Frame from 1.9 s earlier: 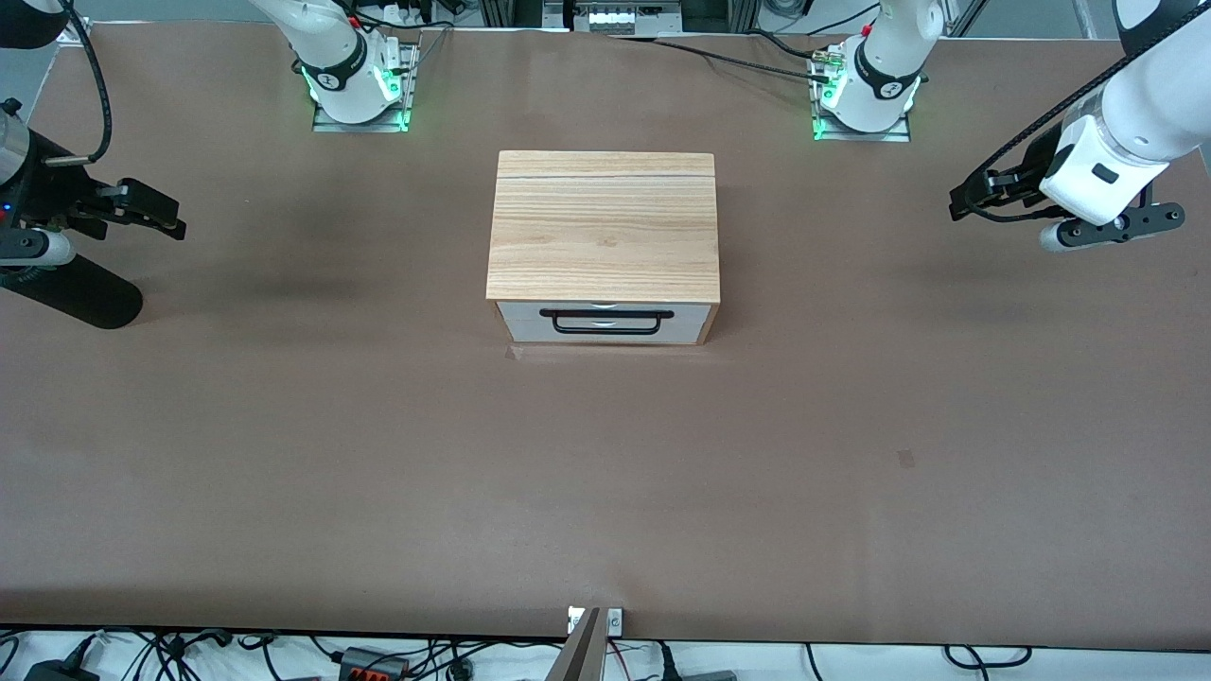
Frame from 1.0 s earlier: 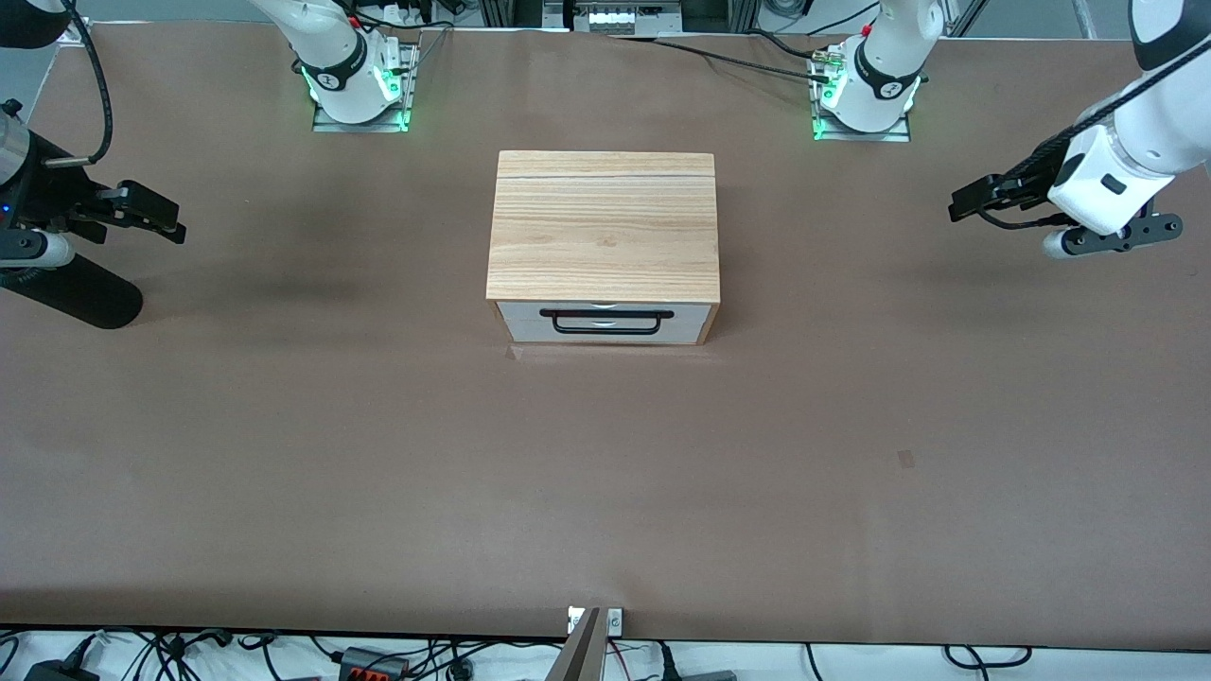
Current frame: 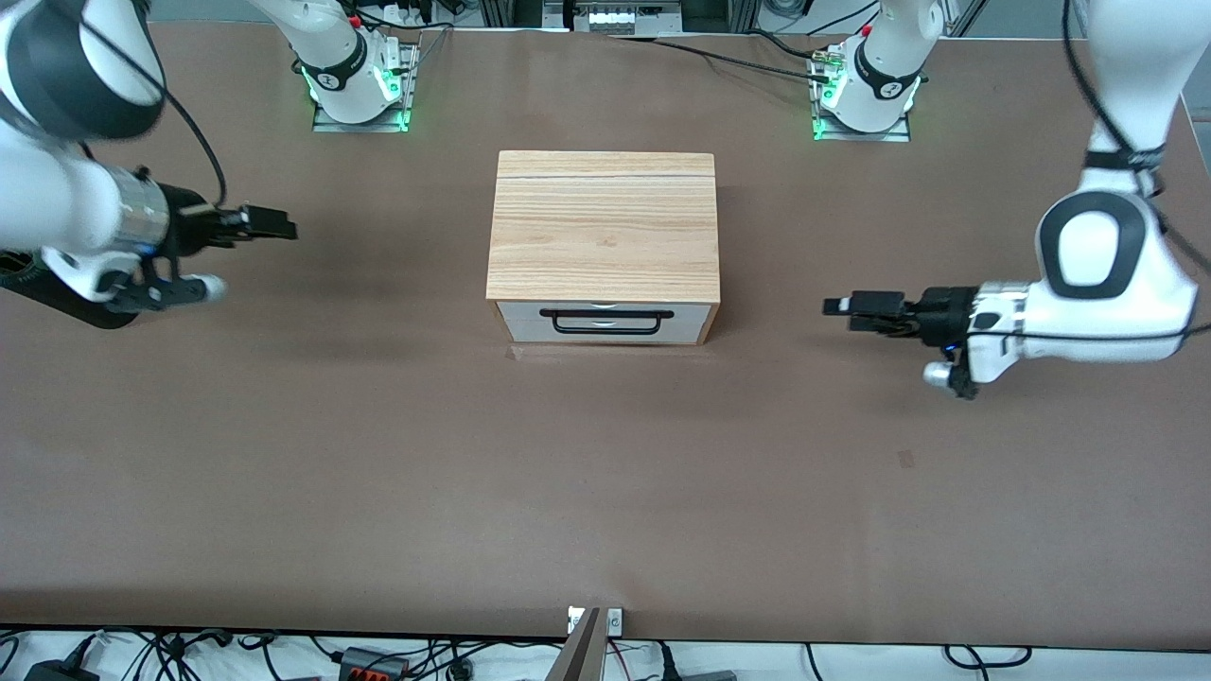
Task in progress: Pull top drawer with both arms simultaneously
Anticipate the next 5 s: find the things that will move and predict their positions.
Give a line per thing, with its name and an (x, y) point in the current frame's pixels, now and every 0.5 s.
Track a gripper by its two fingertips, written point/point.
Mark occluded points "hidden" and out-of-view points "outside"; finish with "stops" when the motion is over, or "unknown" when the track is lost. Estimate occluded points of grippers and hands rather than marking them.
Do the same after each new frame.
white-fronted wooden drawer with black handle: (604, 246) (604, 246) (604, 246) (604, 246) (604, 246) (604, 246) (604, 250) (604, 251) (604, 259) (604, 274) (604, 288)
robot's left gripper: (823, 307)/(846, 323) (743, 320)/(749, 340) (688, 332)/(691, 349) (677, 333)/(679, 346) (655, 326)/(657, 336) (640, 321)/(643, 328) (634, 325)/(636, 328) (634, 325)/(635, 328) (634, 332)/(635, 334) (636, 350)/(637, 353) (637, 366)/(638, 368)
robot's right gripper: (236, 240)/(292, 232) (380, 285)/(413, 280) (476, 315)/(490, 305) (532, 331)/(539, 317) (551, 328)/(560, 314) (565, 327)/(569, 317) (567, 325)/(568, 321) (566, 326)/(568, 321) (566, 333)/(568, 329) (568, 354)/(569, 349) (568, 369)/(569, 365)

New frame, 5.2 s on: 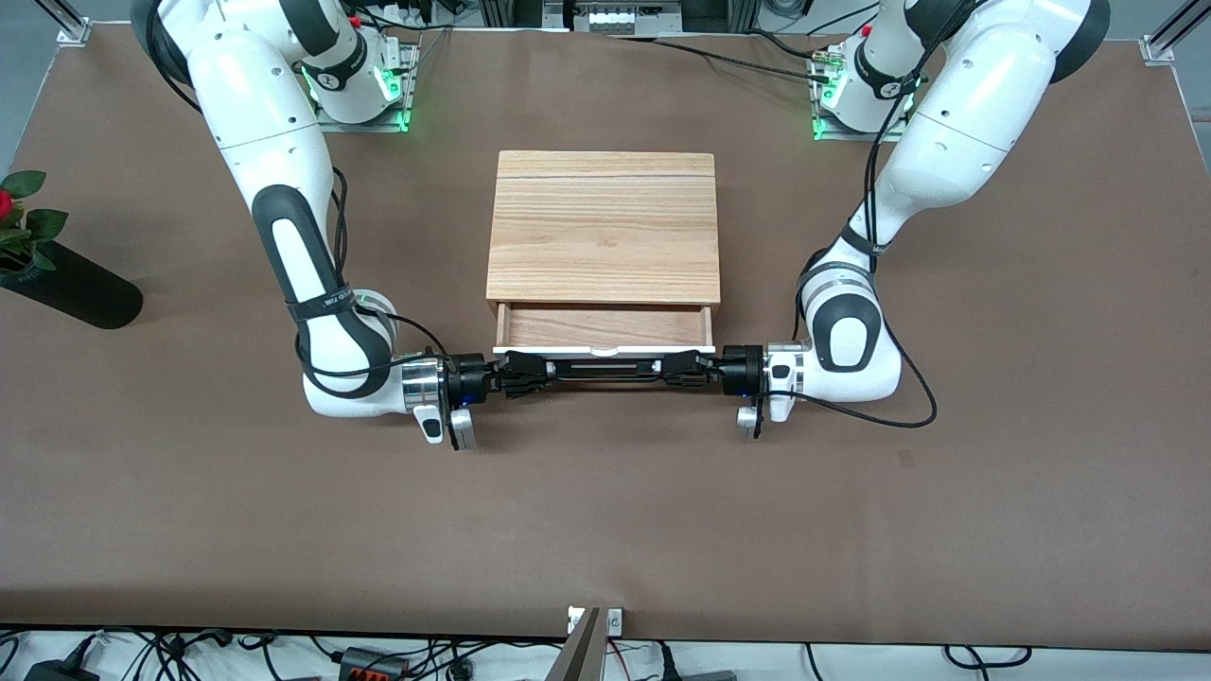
robot's left gripper: (637, 369)/(638, 372) (638, 372)/(639, 375) (649, 380)/(653, 388) (661, 384)/(672, 403) (683, 396)/(704, 417) (731, 377)/(762, 402) (771, 332)/(813, 357) (828, 322)/(880, 343) (887, 264)/(950, 278) (931, 227)/(1002, 235) (958, 224)/(1029, 226)
robot's right gripper: (568, 373)/(569, 369) (560, 385)/(563, 375) (541, 399)/(546, 379) (531, 394)/(542, 375) (444, 377)/(476, 357) (287, 348)/(340, 325) (139, 297)/(214, 275) (54, 293)/(143, 277) (57, 279)/(143, 263) (51, 260)/(130, 245) (83, 236)/(158, 234)

